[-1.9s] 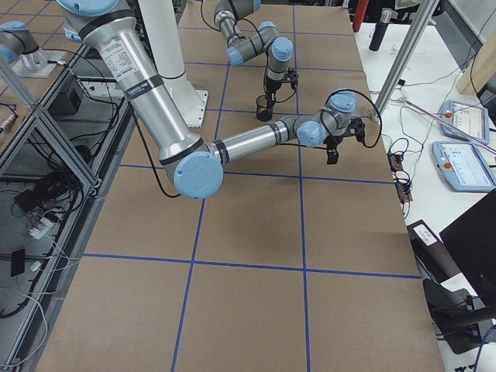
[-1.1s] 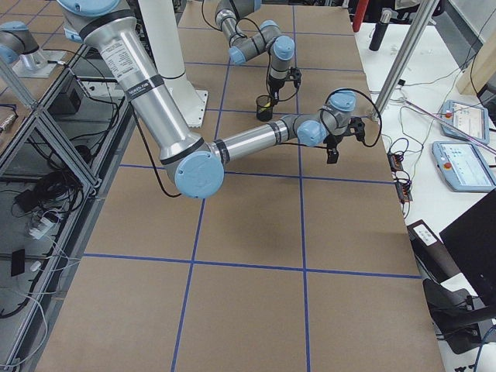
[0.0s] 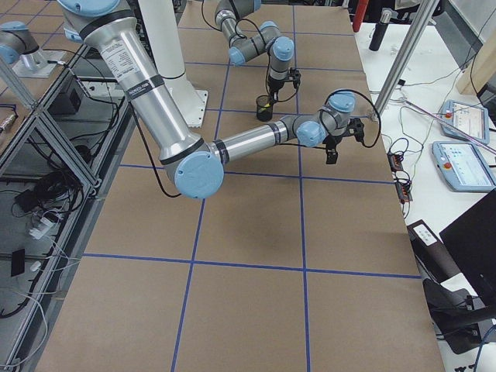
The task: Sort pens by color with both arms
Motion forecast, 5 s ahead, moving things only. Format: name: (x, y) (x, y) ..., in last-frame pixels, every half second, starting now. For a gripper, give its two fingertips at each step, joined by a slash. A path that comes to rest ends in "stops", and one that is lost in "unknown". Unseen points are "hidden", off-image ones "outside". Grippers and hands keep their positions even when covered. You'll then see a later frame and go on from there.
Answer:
yellow marker pen: (267, 108) (267, 106) (269, 100) (278, 87) (286, 75) (304, 69) (330, 70) (336, 78) (330, 91) (325, 103) (320, 106)
robot's left gripper: (271, 101)/(271, 105) (271, 101)/(271, 103) (273, 94)/(273, 96) (277, 74)/(277, 76) (287, 58)/(287, 59) (307, 59)/(307, 59) (332, 58)/(332, 59) (341, 64)/(341, 65) (330, 86)/(330, 86) (323, 94)/(323, 94) (322, 91)/(321, 94)

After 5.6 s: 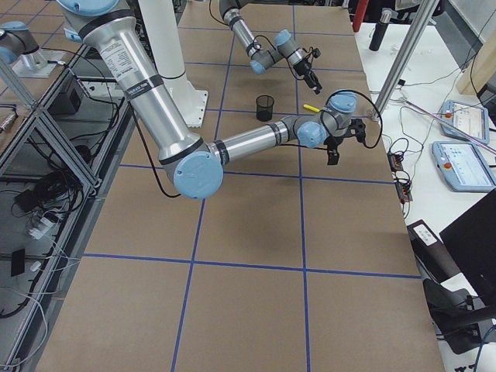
robot's left gripper: (321, 90)/(319, 94) (317, 75)/(314, 82) (313, 44)/(307, 53) (312, 12)/(305, 22) outside/(302, 0) outside outside stops
robot's right gripper: (326, 145)/(329, 164) (330, 155)/(335, 174) (326, 187)/(333, 209) (310, 233)/(319, 258) (294, 255)/(302, 284) (294, 247)/(299, 276) (295, 244)/(299, 273) (299, 239)/(301, 267) (298, 237)/(300, 264) stops

